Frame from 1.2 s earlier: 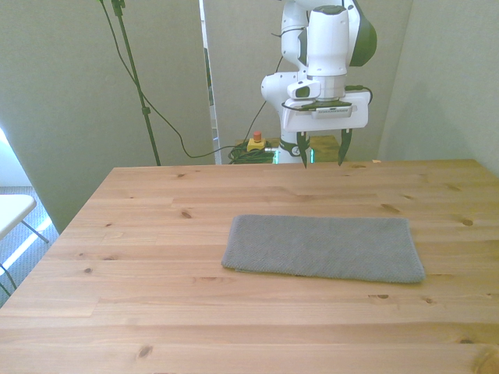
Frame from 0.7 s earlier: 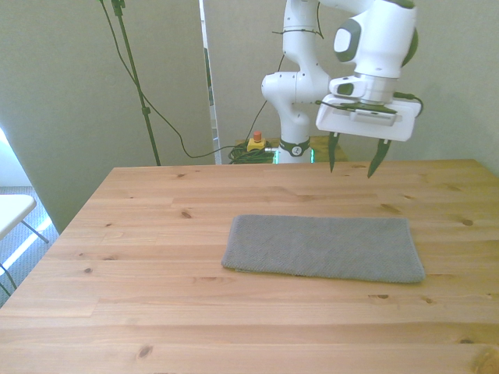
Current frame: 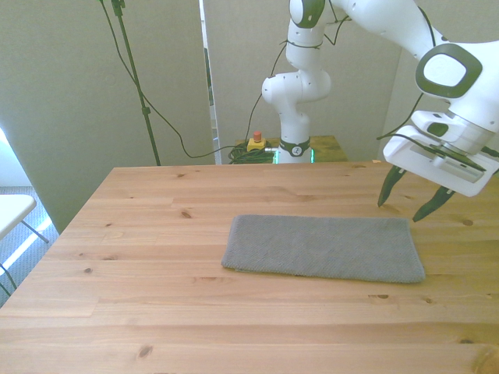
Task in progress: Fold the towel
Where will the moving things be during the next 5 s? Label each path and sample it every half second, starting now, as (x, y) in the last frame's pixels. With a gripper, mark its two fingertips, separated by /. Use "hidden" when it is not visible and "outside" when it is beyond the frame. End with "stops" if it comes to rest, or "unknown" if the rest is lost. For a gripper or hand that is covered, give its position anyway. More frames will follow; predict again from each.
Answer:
gray towel: (323, 248) (323, 248) (323, 248) (323, 248) (323, 248) (322, 247) (312, 242) (303, 236) (283, 233) (267, 233) (262, 236)
gripper: (383, 204)/(416, 218) (404, 222)/(437, 236) (389, 230)/(421, 245) (378, 235)/(411, 247) (378, 237)/(412, 248) (383, 240)/(406, 246) (386, 228)/(391, 229) (351, 191)/(351, 191) (290, 185)/(290, 185) (250, 195)/(250, 195) (246, 198)/(247, 198)

